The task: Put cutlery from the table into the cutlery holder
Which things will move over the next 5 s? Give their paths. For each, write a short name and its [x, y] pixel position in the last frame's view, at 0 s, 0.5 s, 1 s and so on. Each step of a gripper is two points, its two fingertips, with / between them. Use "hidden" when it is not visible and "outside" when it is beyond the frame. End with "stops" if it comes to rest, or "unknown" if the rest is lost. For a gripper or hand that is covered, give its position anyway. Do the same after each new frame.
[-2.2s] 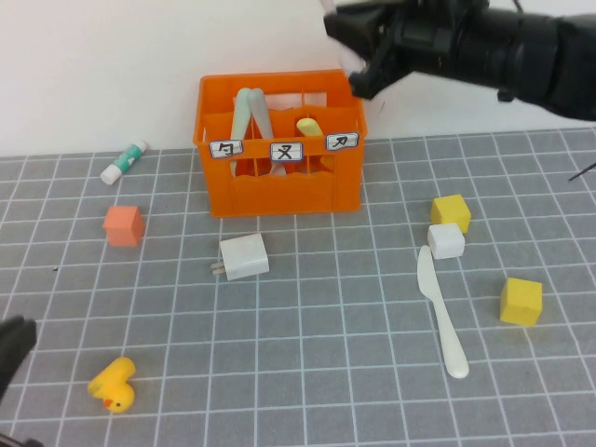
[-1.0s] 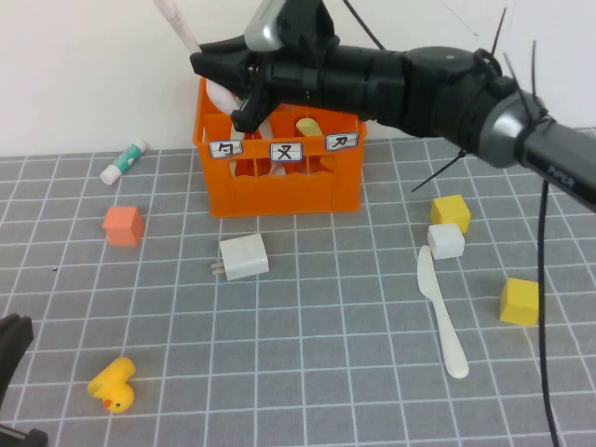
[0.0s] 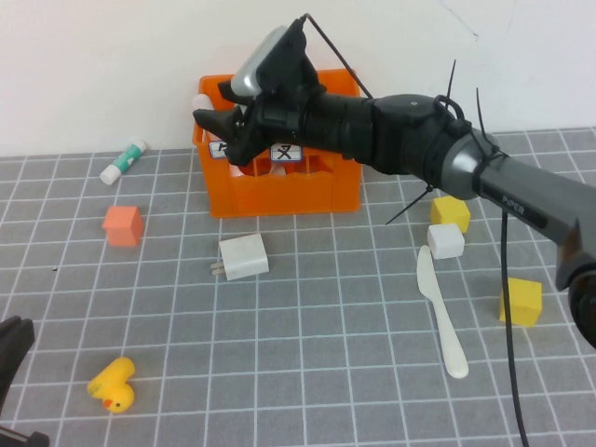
white plastic knife: [441, 312] [441, 312] [441, 312] [441, 312] [441, 312] [419, 313] [404, 313] stops
robot's left gripper: [22, 330]/[22, 330] [23, 331]/[24, 331] [24, 331]/[24, 331] [26, 330]/[26, 330] [29, 336]/[29, 336] [30, 338]/[30, 338] [30, 338]/[30, 338] [31, 340]/[32, 340] [32, 340]/[32, 340] [33, 342]/[33, 342] [35, 345]/[35, 345]
robot's right gripper: [197, 117]/[218, 92] outside outside [460, 227]/[461, 227] [460, 324]/[460, 324] [438, 332]/[438, 332] [392, 301]/[392, 301] [433, 286]/[422, 270] [398, 325]/[378, 309] [415, 315]/[394, 301] [425, 326]/[403, 313]

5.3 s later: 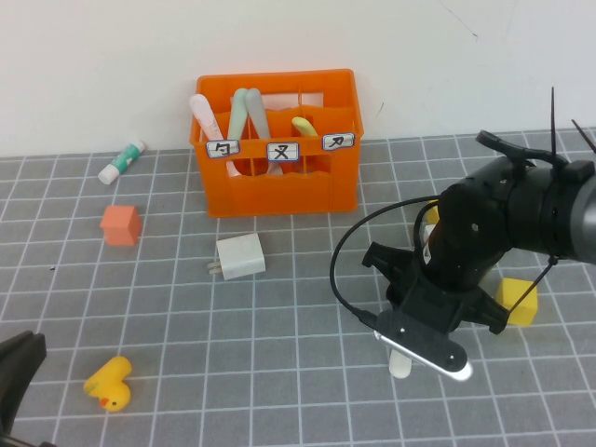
white plastic knife: [404, 313] [372, 315] [340, 316] [320, 317] [320, 316] [319, 316] [328, 323] [355, 321] [354, 321] [339, 319] [306, 299]
robot's right gripper: [422, 327]/[400, 315] [396, 330]/[388, 325] [319, 312]/[318, 311] [314, 315]/[314, 314] [309, 318]/[303, 299] [328, 321]/[317, 294] [343, 323]/[336, 306] [344, 333]/[332, 307] [337, 338]/[324, 311] [329, 330]/[324, 320] [290, 306]/[286, 296]

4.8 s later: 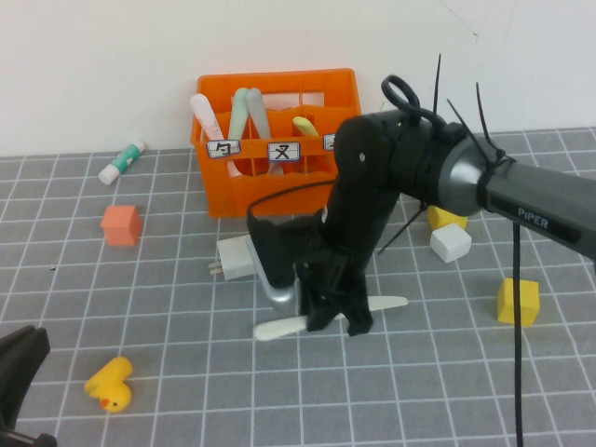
white plastic knife: [330, 318] [273, 226] [302, 72] [331, 20] [323, 51] [315, 82] [318, 108] [321, 129] stops
robot's left gripper: [38, 340]/[38, 340] [38, 339]/[38, 339] [38, 339]/[38, 339] [38, 339]/[38, 339] [38, 339]/[38, 339] [38, 339]/[38, 339] [38, 339]/[38, 339] [39, 338]/[39, 338] [4, 335]/[4, 335] [12, 387]/[12, 387] [50, 433]/[50, 433]
robot's right gripper: [313, 325]/[308, 316] [252, 261]/[250, 250] outside outside [311, 49]/[315, 40] [308, 76]/[312, 68] [299, 85]/[318, 49] outside outside outside outside

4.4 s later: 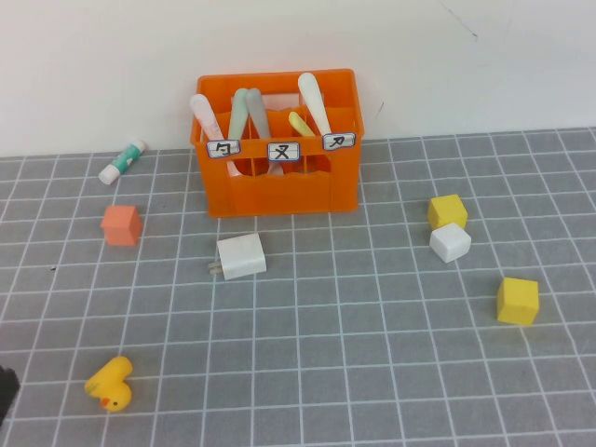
robot's left gripper: [2, 378]/[2, 378] [43, 422]/[43, 422] outside stops

